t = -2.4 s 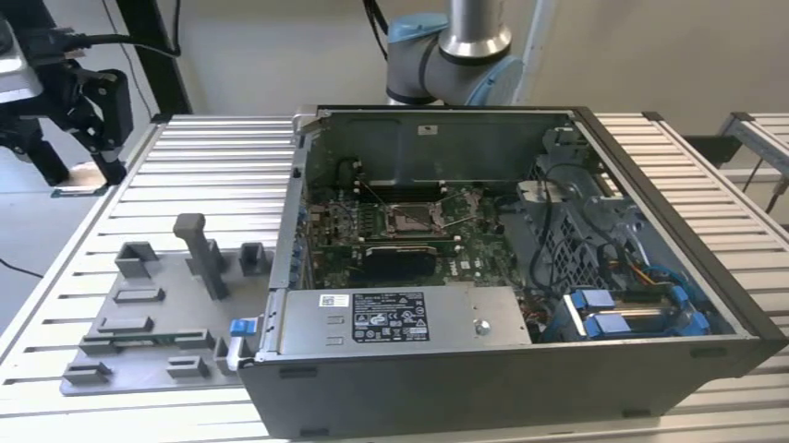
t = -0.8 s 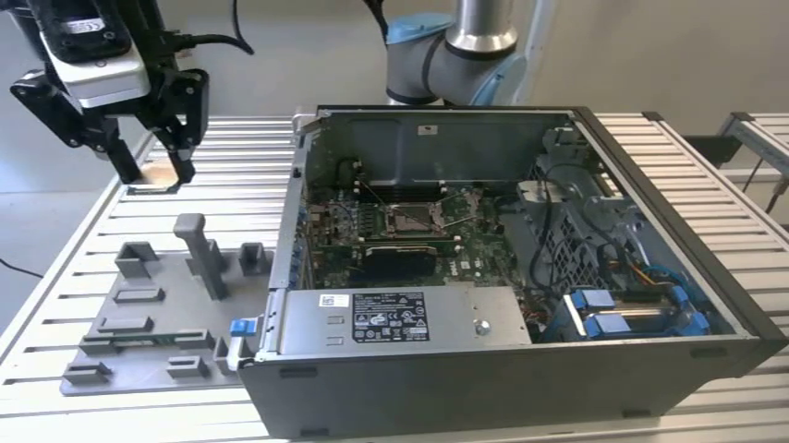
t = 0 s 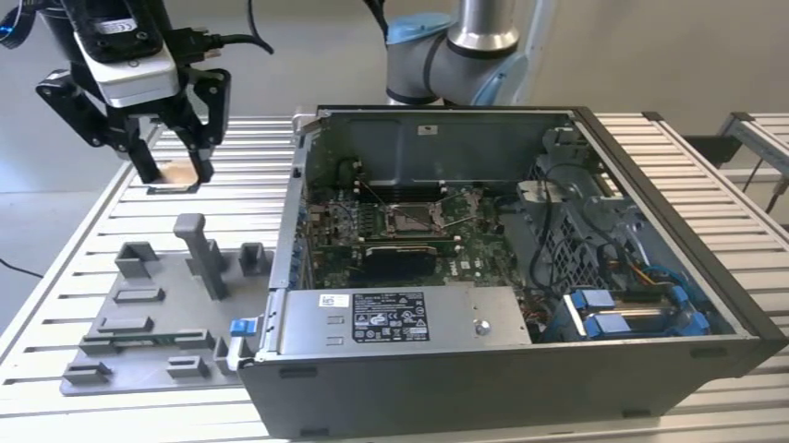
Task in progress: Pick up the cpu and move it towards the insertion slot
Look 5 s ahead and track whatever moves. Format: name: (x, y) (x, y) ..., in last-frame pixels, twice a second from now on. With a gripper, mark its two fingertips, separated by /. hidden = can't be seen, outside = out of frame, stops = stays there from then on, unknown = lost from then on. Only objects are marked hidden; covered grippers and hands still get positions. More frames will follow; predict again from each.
square cpu chip: (176, 177) (198, 176) (216, 176) (237, 175) (260, 174) (279, 174) (281, 174) (302, 174) (323, 172) (345, 172) (371, 172)
black two-finger gripper: (152, 178)/(205, 177) (173, 178)/(226, 177) (191, 177)/(243, 177) (212, 177)/(265, 176) (235, 177)/(287, 176) (254, 176)/(306, 176) (256, 176)/(308, 176) (276, 176)/(329, 175) (297, 176)/(349, 175) (319, 176)/(372, 174) (345, 175)/(398, 174)

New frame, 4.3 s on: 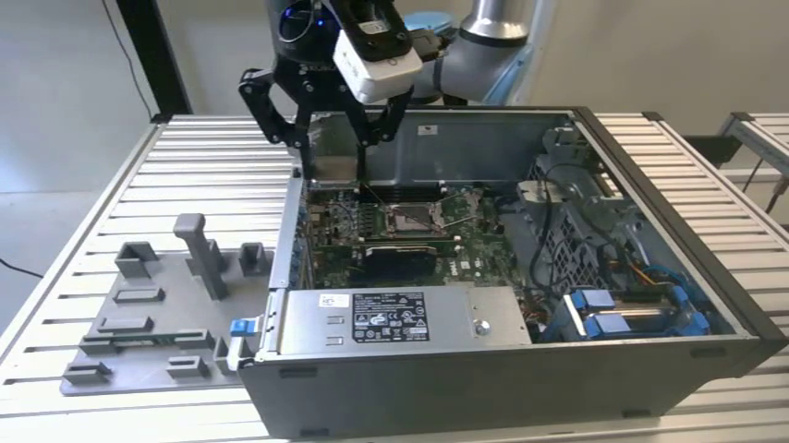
square cpu chip: (334, 172) (360, 172) (381, 172) (404, 171) (427, 170) (450, 169) stops
black two-finger gripper: (308, 176)/(361, 175) (334, 175)/(387, 174) (354, 175)/(408, 174) (378, 174)/(431, 174) (401, 173)/(454, 173) (424, 172)/(476, 172) stops

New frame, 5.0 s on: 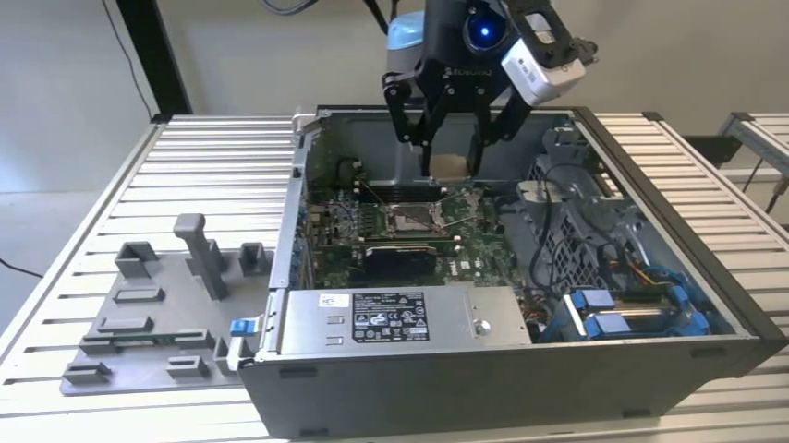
square cpu chip: (448, 170) (444, 168) (441, 163) (437, 156) (433, 149) (429, 141) (425, 134) (424, 130) (422, 125) (421, 120) (420, 117)
black two-finger gripper: (424, 174)/(473, 172) (421, 171)/(470, 170) (418, 167)/(465, 166) (414, 159)/(461, 158) (411, 152)/(456, 151) (407, 144)/(451, 144) (404, 137)/(447, 137) (403, 132)/(446, 132) (402, 127)/(444, 127) (401, 122)/(442, 122) (401, 119)/(441, 119)

